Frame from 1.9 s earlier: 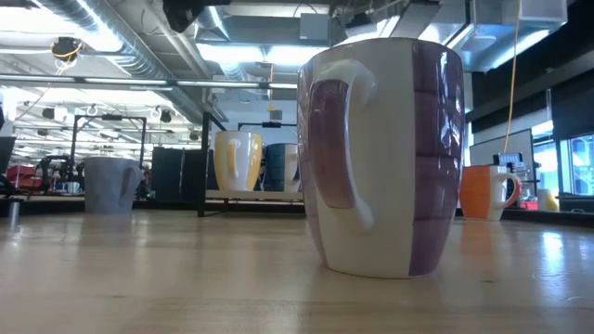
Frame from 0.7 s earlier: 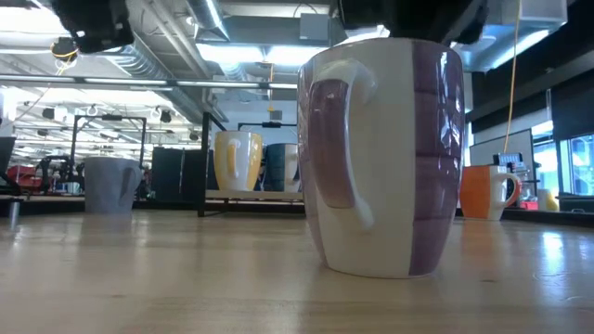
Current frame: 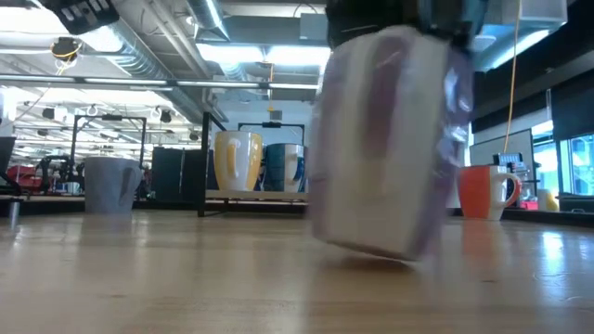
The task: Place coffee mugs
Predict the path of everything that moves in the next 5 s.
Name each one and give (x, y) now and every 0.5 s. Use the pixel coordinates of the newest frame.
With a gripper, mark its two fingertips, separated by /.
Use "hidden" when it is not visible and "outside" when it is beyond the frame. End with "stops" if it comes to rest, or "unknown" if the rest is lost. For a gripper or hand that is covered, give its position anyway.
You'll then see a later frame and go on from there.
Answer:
purple and white mug: (388, 143) (311, 77) (298, 87) (296, 120) (295, 153) (290, 161) (284, 162) stops
robot's left gripper: outside outside outside outside outside outside outside outside outside outside (152, 7)/outside
robot's right gripper: (377, 163)/(377, 164) (313, 88)/(313, 89) (301, 84)/(301, 84) (302, 122)/(302, 122) (296, 144)/(296, 144) (286, 151)/(286, 151) (284, 151)/(285, 150) (283, 144)/(286, 143) (292, 89)/(295, 91) (332, 29)/(335, 35) (410, 55)/(413, 58)

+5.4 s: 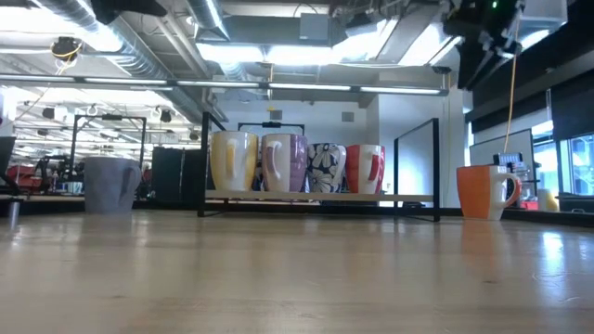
orange and white mug: (484, 192) (484, 192) (486, 192) (494, 188) (509, 173) (504, 147) (476, 141) (424, 166) (406, 183) stops
robot's left gripper: (165, 13)/outside (185, 27)/(187, 7) (188, 34)/(191, 15) stops
robot's right gripper: (457, 89)/(465, 90) (476, 143)/(486, 142) (473, 179)/(479, 177) (479, 182)/(479, 182) (496, 162)/(496, 162) (487, 121)/(487, 121) (460, 117)/(461, 117) (406, 145)/(406, 145) (388, 168)/(389, 168) (388, 165)/(395, 170) (376, 93)/(388, 110)

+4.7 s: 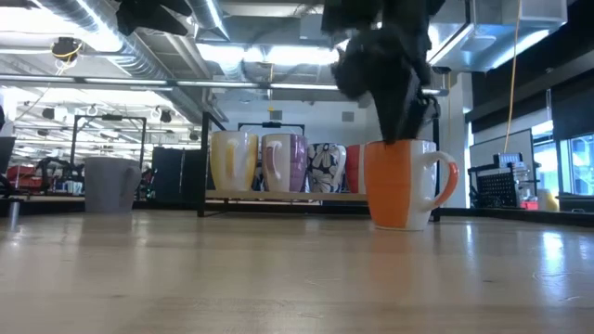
orange and white mug: (406, 184) (406, 184) (406, 184) (406, 184) (398, 179) (390, 172) (371, 145) (350, 132) (339, 158) (333, 161) (329, 163)
robot's right gripper: (390, 147)/(401, 158) (388, 57)/(398, 76) (443, 115)/(451, 125) (438, 165)/(450, 172) (421, 181)/(430, 185) (423, 184)/(425, 185) (391, 134)/(394, 136) (364, 124)/(368, 125) (348, 158)/(352, 159) (342, 162)/(345, 162) (334, 162)/(339, 163)

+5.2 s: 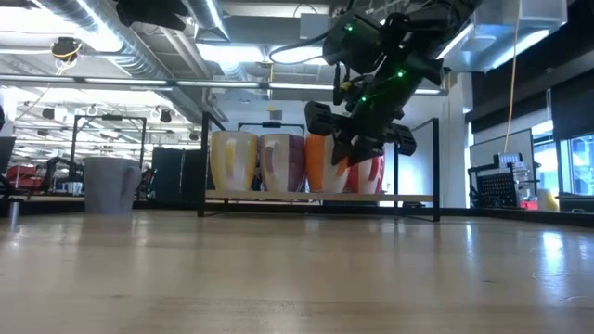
gray faceted mug: (111, 185) (111, 185) (111, 185) (111, 185) (111, 185) (111, 185) (109, 184) (106, 183) (117, 156) (131, 122) (204, 115)
robot's left gripper: (186, 27)/(188, 14) (186, 28)/(188, 15) (179, 35)/(179, 21) (128, 94)/(141, 87) (112, 121)/(131, 121) (113, 152)/(132, 151) (110, 175)/(124, 175) (115, 184)/(116, 184) (135, 163)/(135, 162) (135, 117)/(135, 116) (203, 96)/(202, 95)
robot's right gripper: (332, 162)/(340, 164) (334, 147)/(348, 151) (350, 77)/(362, 86) outside/(405, 15) outside/(425, 9) outside/(430, 8) outside/(428, 8) outside/(429, 11) outside/(434, 11) outside/(478, 5) outside

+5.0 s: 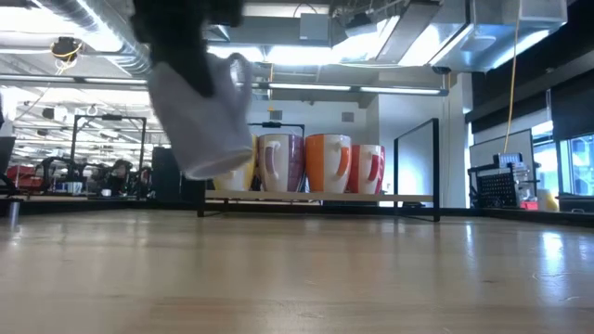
gray faceted mug: (204, 115) (322, 144) (371, 164) (374, 177) (373, 178) (373, 178) (373, 178) (373, 178) (383, 145) (387, 120) (384, 127)
robot's left gripper: (203, 96)/(202, 95) (342, 112)/(343, 110) (386, 161)/(387, 160) (389, 161)/(394, 159) (374, 62)/(379, 45) outside (133, 52)/(121, 37) (130, 57)/(116, 45) (137, 58)/(124, 47) stops
robot's right gripper: outside outside outside outside outside (462, 4)/(458, 42) (366, 104)/(382, 119) (387, 157)/(400, 163) (394, 134)/(394, 134) (400, 97)/(400, 97) (396, 111)/(397, 111)

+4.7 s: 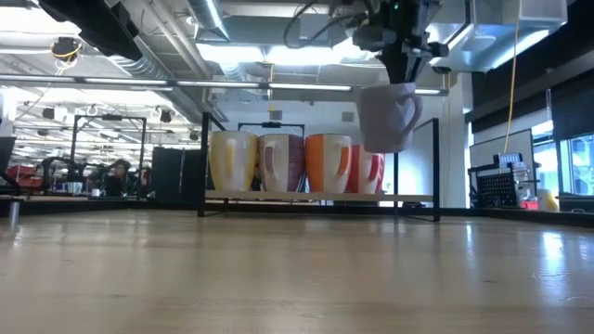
gray faceted mug: (387, 118) (382, 133) (381, 142) (381, 149) (382, 156) (381, 164) stops
robot's left gripper: (138, 57)/(127, 45) (139, 56)/(128, 44) (141, 56)/(131, 44) (142, 56)/(132, 44) (143, 57)/(134, 45) (150, 56)/(143, 45) (151, 55)/(144, 44) (151, 55)/(144, 44) (152, 55)/(145, 44) outside outside
robot's right gripper: (397, 101)/(398, 101) (392, 116)/(392, 116) (388, 132)/(388, 132) (387, 136)/(387, 136) (388, 137)/(388, 137) (386, 149)/(387, 149) (384, 149)/(386, 149) (383, 148)/(393, 147) (375, 108)/(383, 108) (352, 2)/(355, 14) outside

